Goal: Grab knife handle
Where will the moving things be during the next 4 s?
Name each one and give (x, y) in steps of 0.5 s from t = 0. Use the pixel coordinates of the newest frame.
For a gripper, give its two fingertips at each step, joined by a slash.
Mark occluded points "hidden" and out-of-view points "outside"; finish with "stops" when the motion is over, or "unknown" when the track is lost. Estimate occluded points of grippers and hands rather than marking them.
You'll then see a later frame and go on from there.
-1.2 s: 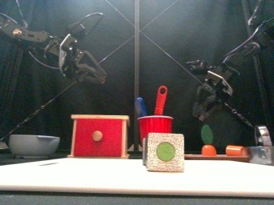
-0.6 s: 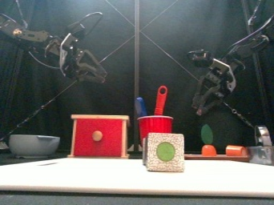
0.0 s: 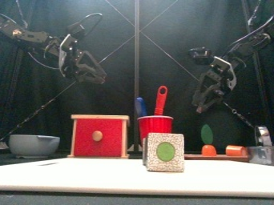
right gripper: (199, 112)/(194, 104) (201, 112)/(196, 104) (203, 112)/(198, 103) (203, 110)/(199, 99) (202, 107)/(200, 94) (194, 100)/(191, 88) (184, 92)/(180, 81) (174, 83)/(169, 75) (165, 91)/(159, 87)

